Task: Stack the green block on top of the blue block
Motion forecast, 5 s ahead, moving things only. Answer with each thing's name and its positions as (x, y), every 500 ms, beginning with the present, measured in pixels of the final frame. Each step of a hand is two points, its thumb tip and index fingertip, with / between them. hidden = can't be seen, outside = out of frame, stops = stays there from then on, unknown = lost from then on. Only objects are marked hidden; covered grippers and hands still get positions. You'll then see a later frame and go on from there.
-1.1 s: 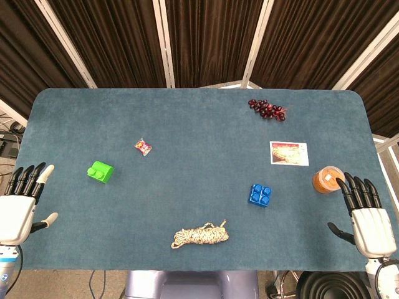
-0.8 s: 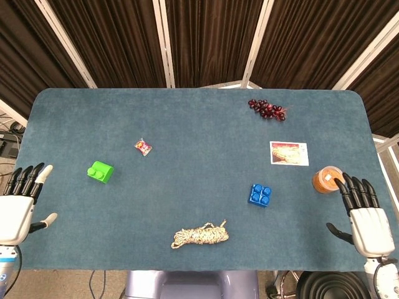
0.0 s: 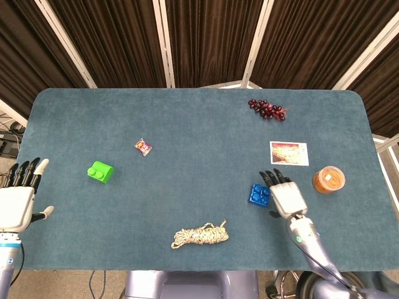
blue block: (260, 195) (259, 194) (239, 186) (196, 189) (176, 193) stops
green block: (100, 172) (100, 172) (100, 172) (100, 172) (100, 172) (100, 172) (100, 172) (100, 172) (102, 171) (105, 167) (124, 170)
left hand: (53, 207)/(47, 160) (52, 206)/(47, 159) (55, 205)/(49, 158) (53, 203)/(46, 156) (49, 202)/(41, 155) (49, 201)/(42, 154) (65, 192)/(66, 147) (87, 184)/(98, 144) (93, 182)/(109, 152) (102, 176)/(117, 156) (119, 178)/(136, 161)
right hand: (271, 213)/(261, 173) (266, 207)/(257, 178) (247, 199)/(237, 175) (207, 198)/(191, 178) (186, 200)/(163, 179) (203, 194)/(176, 164) (260, 192)/(244, 152) (309, 203)/(309, 159) (318, 207)/(321, 163) stops

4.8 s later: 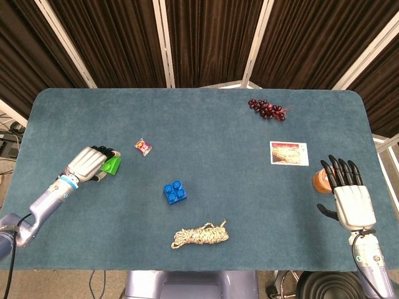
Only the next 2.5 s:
green block: (108, 164) (147, 179) (172, 194) (173, 191) (175, 192) (176, 192)
left hand: (105, 173)/(119, 154) (140, 186)/(161, 172) (162, 199)/(185, 191) (163, 197)/(186, 189) (165, 197)/(188, 189) (168, 197)/(190, 190)
right hand: (317, 205)/(322, 161) (318, 203)/(323, 159) (322, 200)/(329, 156) (324, 199)/(332, 154) (325, 198)/(334, 153) (326, 197)/(335, 153)

